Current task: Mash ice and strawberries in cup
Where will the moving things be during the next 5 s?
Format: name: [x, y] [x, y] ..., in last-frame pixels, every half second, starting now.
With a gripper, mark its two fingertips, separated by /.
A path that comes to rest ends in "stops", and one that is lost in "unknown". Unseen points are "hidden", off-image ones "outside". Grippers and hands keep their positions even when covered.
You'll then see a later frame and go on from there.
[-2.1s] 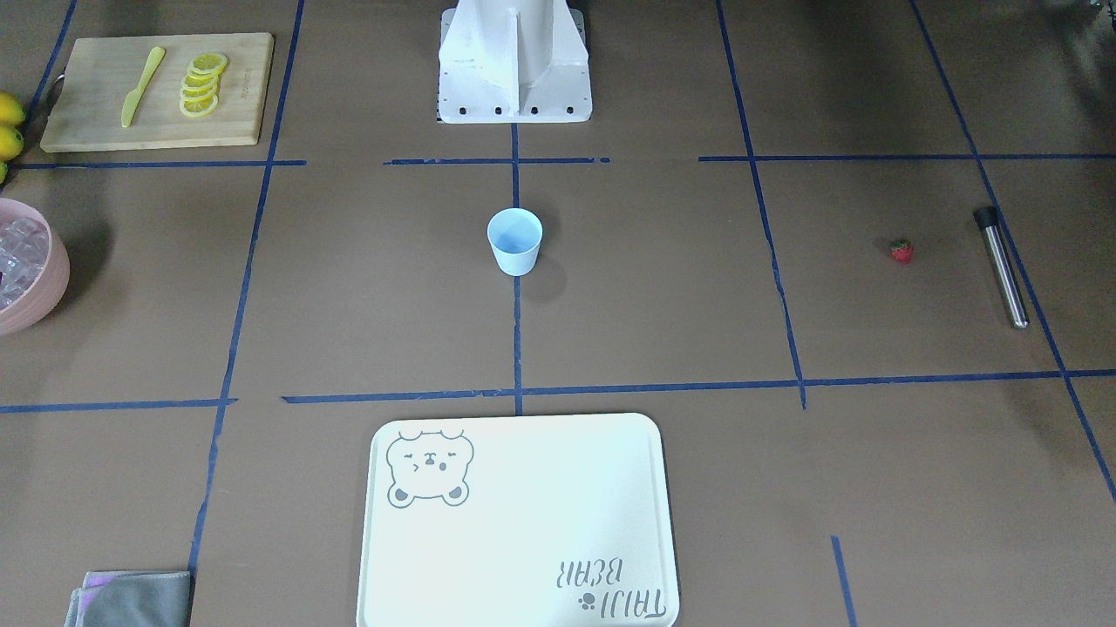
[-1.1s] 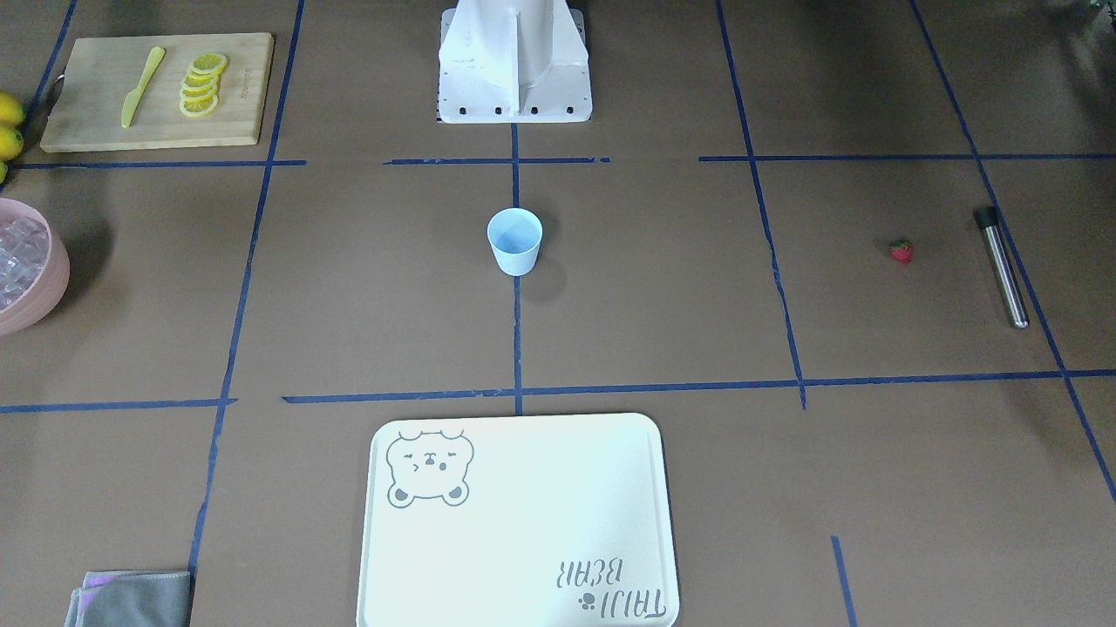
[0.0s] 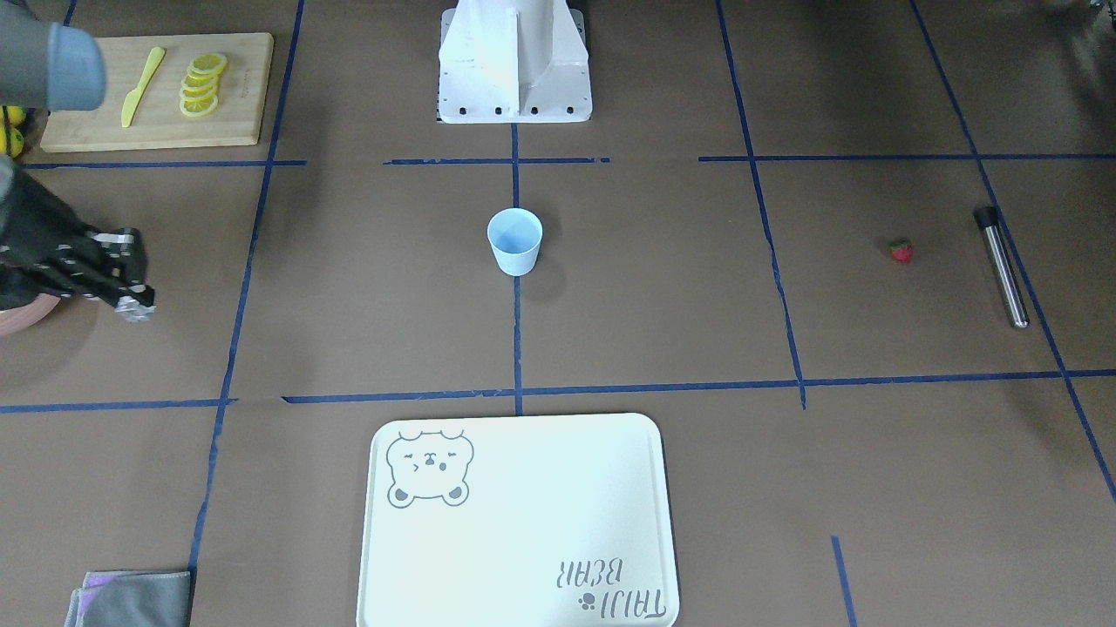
clear ice cube: [134, 308] [268, 277] [402, 246] [509, 221] [515, 220] hidden hidden hidden hidden hidden hidden
robot's right gripper: [151, 301]/[131, 305] [387, 259]/[368, 261] [483, 218]/[466, 220] [521, 220]/[504, 222] [529, 216]/[512, 218] [542, 212]/[496, 217] [532, 197]/[464, 203] [358, 190]/[279, 199] [148, 213]/[65, 229] [47, 230]/outside [20, 243]/outside

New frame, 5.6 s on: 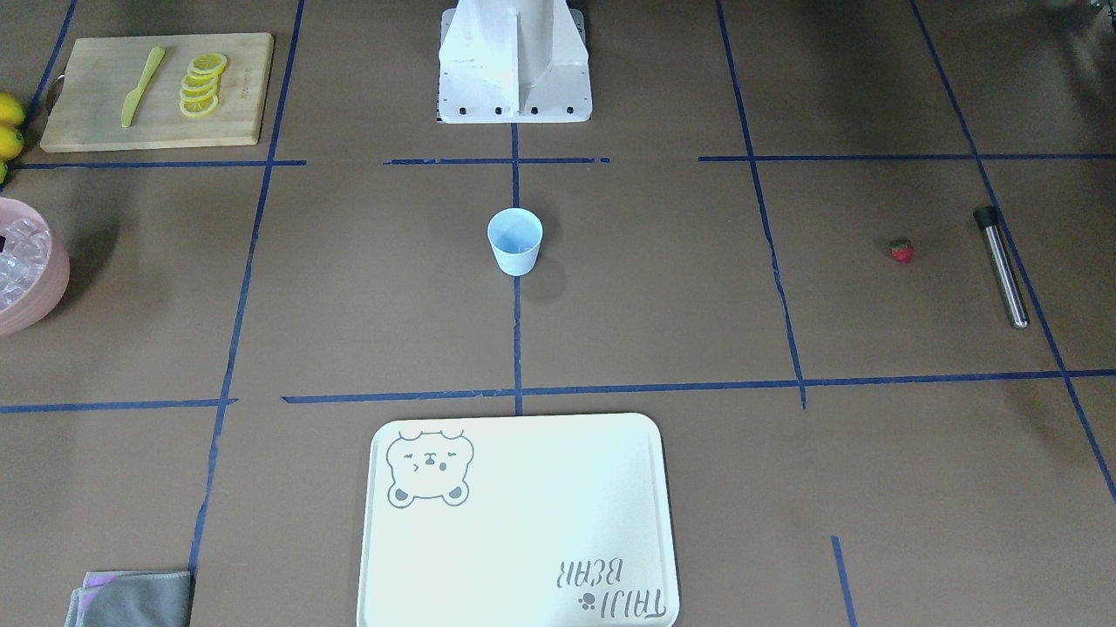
robot's right gripper: [2, 246]/outside outside [1, 254]/outside [8, 259]/outside [14, 260]/outside [17, 261]/outside [24, 260]/outside stops

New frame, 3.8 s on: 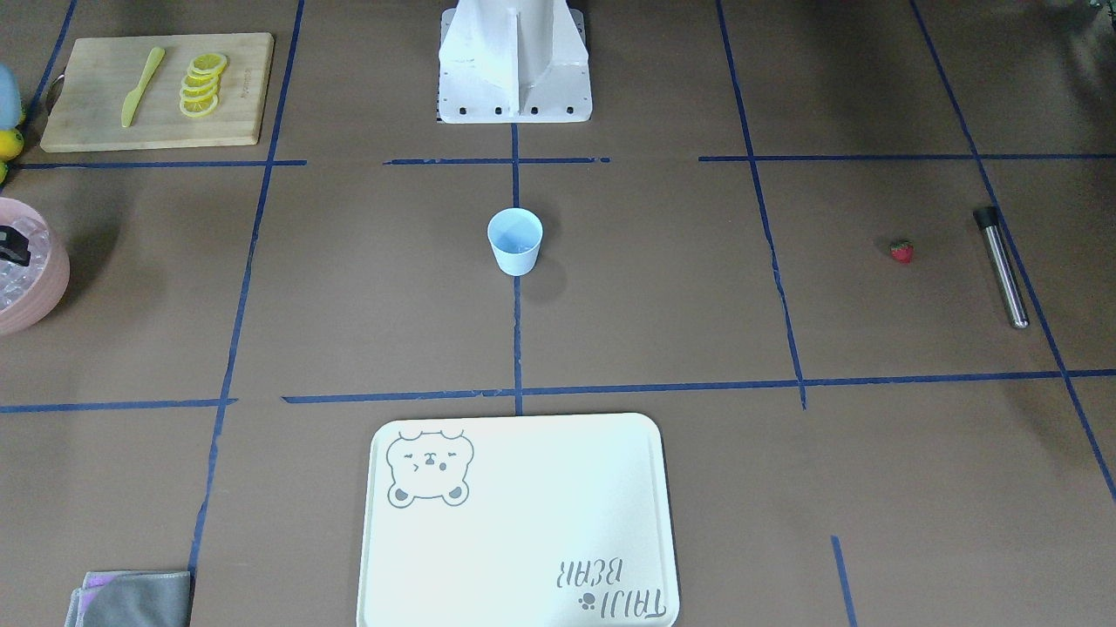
clear ice cube: hidden hidden hidden hidden hidden hidden [109, 269] [275, 251] [442, 233] [478, 230] [499, 228]
robot's right gripper: [28, 260]/outside [28, 262]/outside [27, 263]/outside [25, 263]/outside [17, 266]/outside [16, 262]/outside [131, 280]/[110, 284] [334, 263]/[315, 266] [461, 236]/[444, 238] [510, 227]/[494, 229] [524, 222]/[508, 224]

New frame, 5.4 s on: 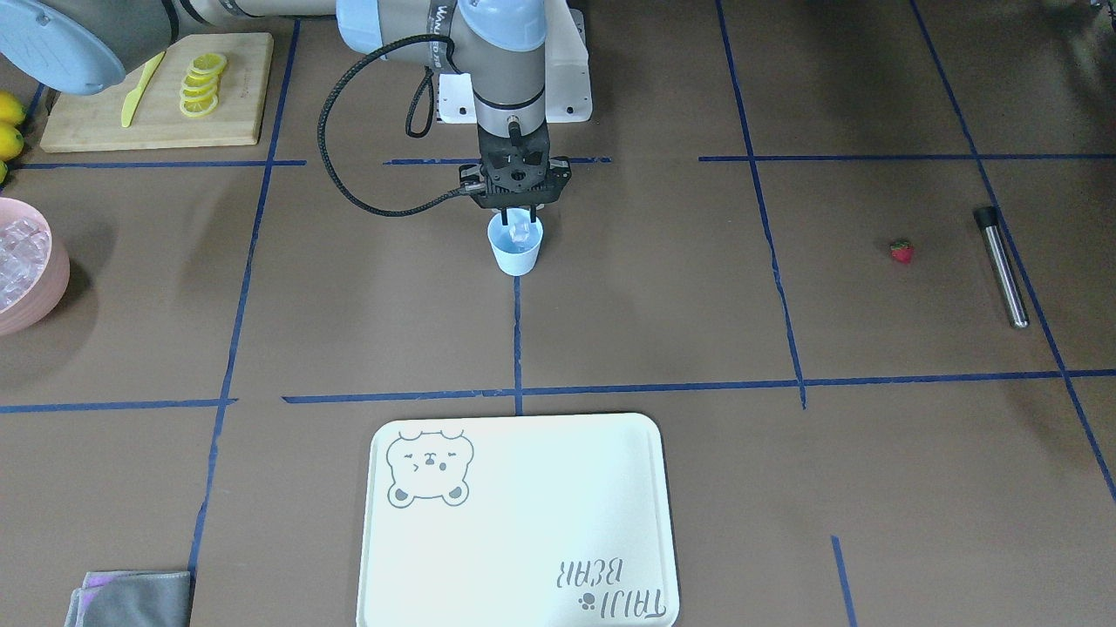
robot's right gripper: [532, 220]/[507, 223] [547, 213]/[485, 218] [415, 235]/[341, 242] [145, 249]/[56, 263] [13, 229]/outside outside outside outside outside outside outside

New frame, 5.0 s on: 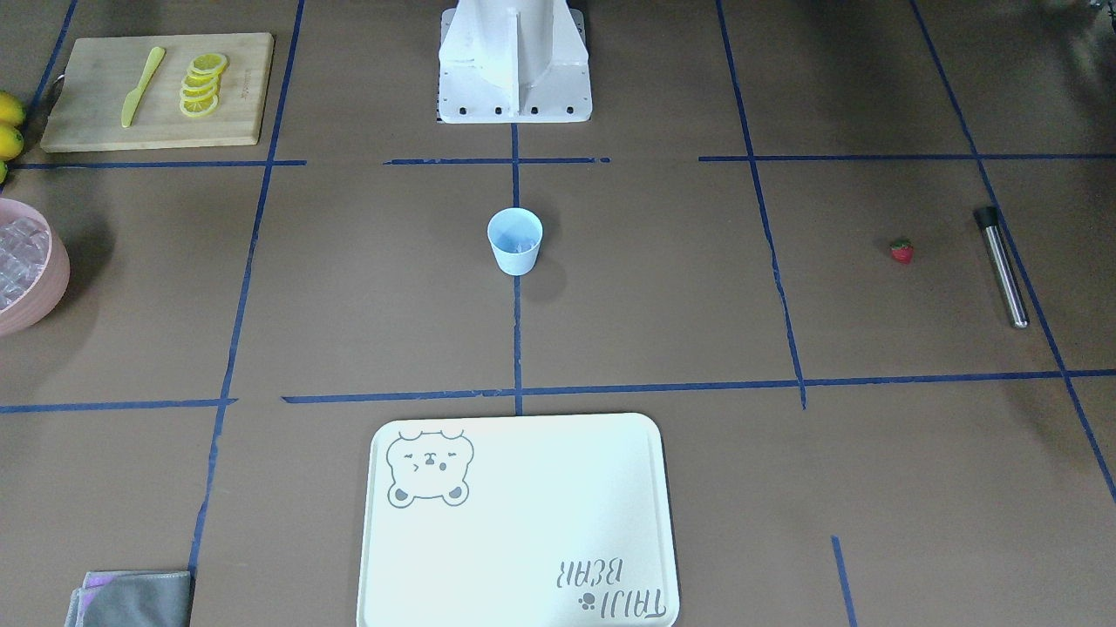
clear ice cube: hidden hidden hidden hidden hidden hidden [406, 215] [470, 217] [506, 223] [509, 234] [513, 245]
robot's left gripper: outside outside outside outside outside outside outside outside outside outside outside/[1108, 207]
robot's right gripper: outside outside outside outside [1, 253]/outside [220, 257]/[202, 263] [430, 214]/[414, 217] [500, 219]/[485, 221] [518, 222]/[503, 225] [531, 221]/[498, 225] [552, 215]/[487, 221]

